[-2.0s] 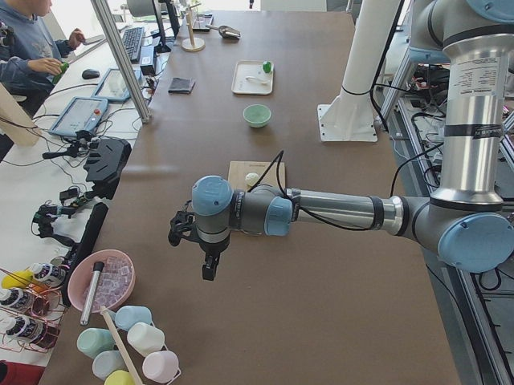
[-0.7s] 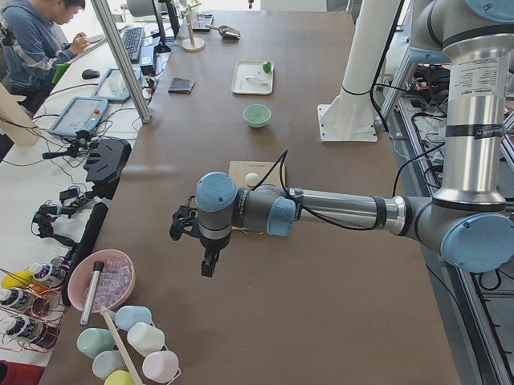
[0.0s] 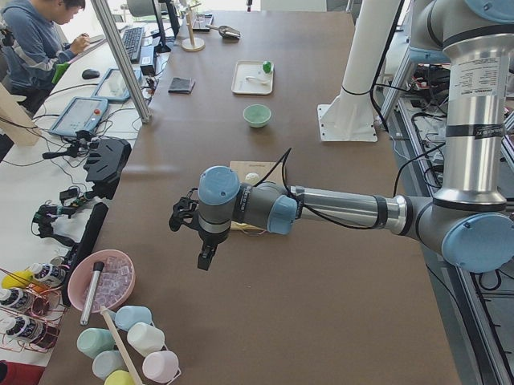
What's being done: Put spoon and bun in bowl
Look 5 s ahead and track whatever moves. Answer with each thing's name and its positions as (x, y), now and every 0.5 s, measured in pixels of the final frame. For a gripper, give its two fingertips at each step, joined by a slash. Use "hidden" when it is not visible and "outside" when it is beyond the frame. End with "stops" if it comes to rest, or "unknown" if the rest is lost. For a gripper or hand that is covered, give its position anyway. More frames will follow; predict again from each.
white spoon: (258, 79) (258, 79) (258, 79) (258, 79) (258, 79) (258, 79) (258, 79) (258, 79) (256, 89) (253, 100) (251, 111)
robot's left gripper: (206, 265)/(217, 238) (210, 250)/(221, 223) (212, 232)/(222, 207) (213, 210)/(219, 187) (214, 200)/(219, 179) (214, 200)/(219, 179) (214, 201)/(219, 179) (216, 196)/(220, 174) (227, 182)/(228, 163) (238, 175)/(239, 158) (244, 178)/(245, 161)
robot's right gripper: (250, 11)/(249, 6) (247, 21)/(246, 16) (242, 42)/(244, 36) (243, 63)/(248, 56) (248, 73)/(254, 66) (253, 79)/(257, 73) (254, 81)/(256, 77) (253, 81)/(254, 79) (244, 90)/(245, 89) (240, 105)/(242, 104) (244, 101)/(249, 98)

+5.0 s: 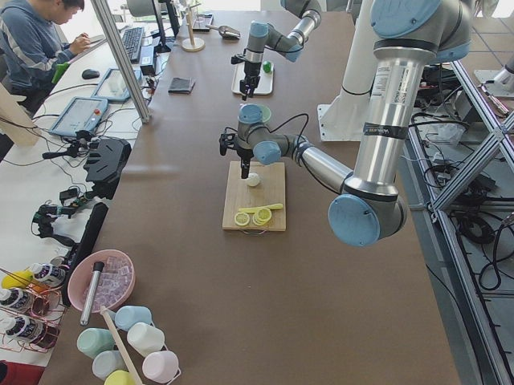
white bun: (252, 179) (252, 179) (252, 173) (252, 160) (254, 143) (255, 127) hidden hidden (255, 121) stops
robot's left gripper: (244, 178)/(245, 161) (251, 185)/(253, 169) (253, 182)/(254, 174) (251, 155)/(252, 151) (256, 115)/(257, 113) (260, 112)/(261, 106) (253, 128)/(256, 112) (240, 158)/(247, 141) (224, 196)/(236, 177) (220, 242)/(234, 220) (224, 265)/(237, 241)
robot's right gripper: (244, 101)/(249, 98) (243, 87)/(252, 83) (242, 85)/(251, 82) (241, 83)/(250, 79) (236, 67)/(244, 62) (235, 59)/(242, 54) (236, 52)/(243, 47) (239, 41)/(243, 34) (248, 18)/(249, 12) (253, 11)/(252, 6) (251, 9)/(249, 4)

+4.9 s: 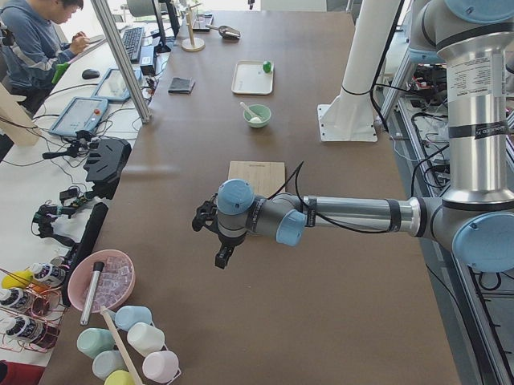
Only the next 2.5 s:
robot's left gripper: (224, 263)/(237, 239) (224, 268)/(236, 243) (223, 269)/(235, 244) (222, 272)/(234, 246) (220, 273)/(232, 247) (216, 271)/(228, 245)
robot's right gripper: (252, 10)/(250, 4) (251, 10)/(249, 5) (252, 11)/(250, 6) (251, 11)/(249, 6) (250, 13)/(248, 8) (245, 17)/(243, 12)

